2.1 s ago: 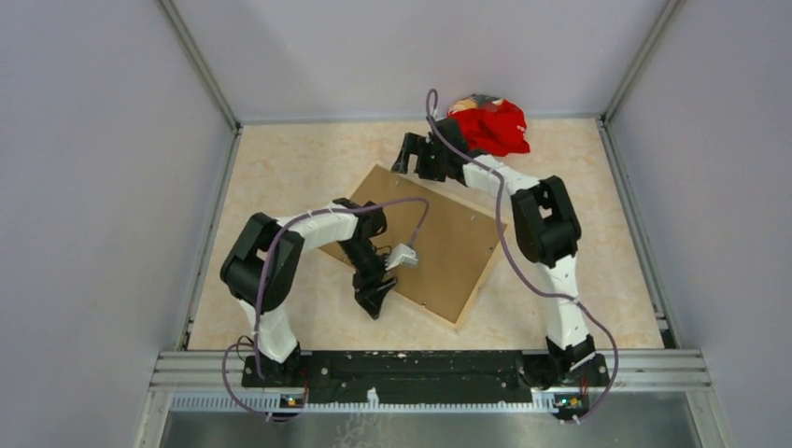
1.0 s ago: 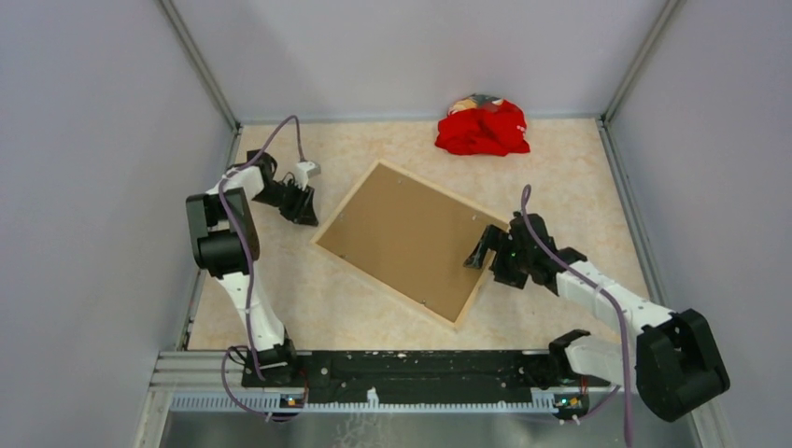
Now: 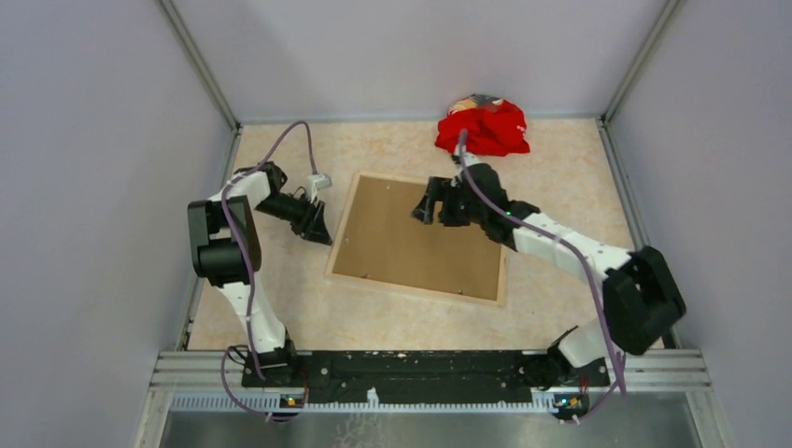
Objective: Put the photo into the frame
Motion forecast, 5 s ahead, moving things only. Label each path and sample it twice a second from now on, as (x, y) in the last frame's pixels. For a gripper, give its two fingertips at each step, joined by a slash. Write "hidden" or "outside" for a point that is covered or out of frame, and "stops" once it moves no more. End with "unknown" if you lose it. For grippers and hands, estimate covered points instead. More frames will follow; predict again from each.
wooden picture frame with brown backing: (423, 236) (423, 236) (423, 236) (423, 236) (423, 236) (423, 236) (423, 236) (423, 236) (424, 234) (402, 240) (378, 246)
robot's left gripper: (327, 238)/(332, 243) (335, 245)/(336, 246) (335, 246)/(336, 246) (335, 246)/(335, 246) (335, 246)/(335, 246) (335, 246)/(335, 246) (334, 246)/(334, 246) (320, 242)/(321, 243) (334, 259)/(335, 260) (320, 306)/(320, 309) (324, 252)/(325, 263)
robot's right gripper: (415, 213)/(439, 214) (347, 234)/(366, 231) (335, 237)/(352, 235) (332, 239)/(347, 237) (331, 239)/(346, 238) (328, 240)/(342, 238) (342, 225)/(363, 222) (484, 196)/(513, 210) (477, 208)/(506, 222) (408, 181)/(437, 185) (414, 190)/(445, 192)

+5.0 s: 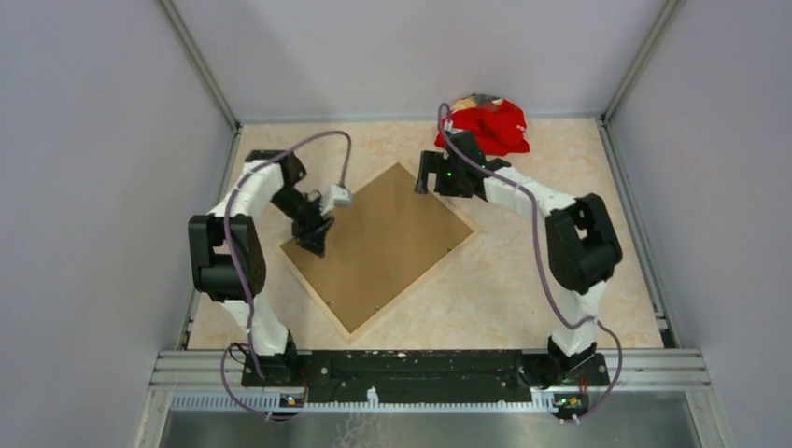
wooden picture frame with brown backing: (376, 246) (376, 246) (374, 249) (388, 252) (403, 256) stops
robot's left gripper: (321, 243)/(323, 253) (275, 223)/(277, 225) (304, 231)/(307, 233) (329, 249)/(331, 252) (331, 262)/(333, 265) stops
robot's right gripper: (416, 190)/(447, 193) (439, 258)/(469, 268) (428, 239)/(450, 258) (445, 206)/(470, 222) (374, 263)/(403, 261) (337, 298)/(361, 290) (329, 304)/(351, 297) (329, 301)/(350, 294) (326, 295)/(347, 290) (324, 292)/(345, 286) (322, 293)/(341, 287)

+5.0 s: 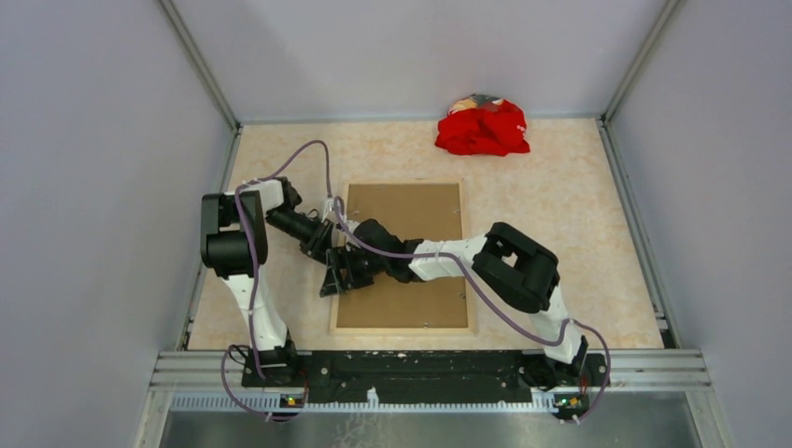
robot's left gripper: (336, 265)/(337, 267) (325, 254)/(328, 257) (327, 282)/(329, 285) (342, 294)/(343, 297) (313, 254)/(316, 258) (310, 236)/(314, 238) stops
robot's right gripper: (322, 293)/(341, 287) (361, 234)/(387, 233) (453, 200)/(481, 212) (407, 177)/(434, 184) (415, 192)/(446, 197) (358, 218)/(382, 215) (326, 225)/(345, 219) (324, 236)/(340, 230) (322, 241)/(337, 235) stops

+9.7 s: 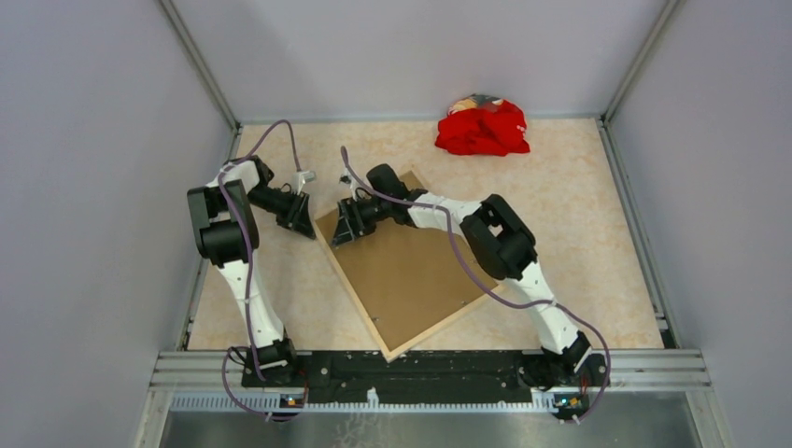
wooden picture frame with brown backing: (403, 259) (403, 259) (403, 259) (403, 259) (403, 259) (402, 259) (401, 260) (393, 252) (418, 242) (428, 244) (429, 250)
robot's left gripper: (313, 236)/(316, 237) (313, 236)/(316, 237) (313, 236)/(316, 237) (313, 236)/(316, 237) (305, 230)/(309, 231) (304, 201)/(308, 203) (320, 205)/(324, 207) (313, 215)/(316, 217) (330, 224)/(332, 227) (338, 250)/(341, 252) (339, 256)/(342, 257)
robot's right gripper: (331, 246)/(342, 241) (325, 251)/(336, 246) (323, 252)/(334, 248) (320, 253)/(331, 249) (361, 236)/(381, 236) (438, 294)/(464, 299) (445, 314)/(473, 325) (442, 262)/(468, 276) (467, 211)/(494, 223) (480, 203)/(510, 214) (446, 216)/(476, 222)

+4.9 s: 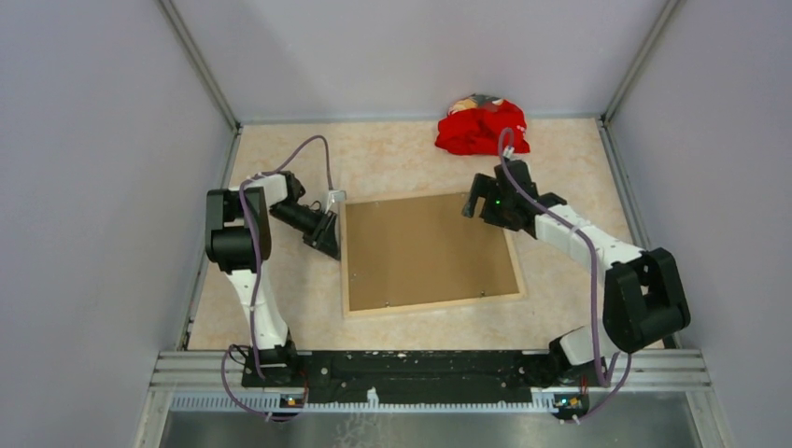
robot's left gripper: (339, 257)/(341, 258) (340, 256)/(342, 257) (340, 256)/(342, 256) (340, 256)/(342, 256) (340, 256)/(342, 256) (340, 256)/(342, 256) (339, 255)/(341, 256) (314, 242)/(320, 244) (308, 241)/(321, 254) (311, 233)/(321, 251) (314, 226)/(320, 255)
robot's right gripper: (463, 211)/(494, 220) (360, 264)/(383, 262) (341, 277)/(362, 276) (337, 281)/(356, 280) (334, 279)/(353, 279) (331, 279)/(351, 278) (329, 277)/(349, 275) (358, 272)/(377, 251) (411, 307)/(420, 285) (419, 313)/(424, 297) (408, 287)/(409, 285)

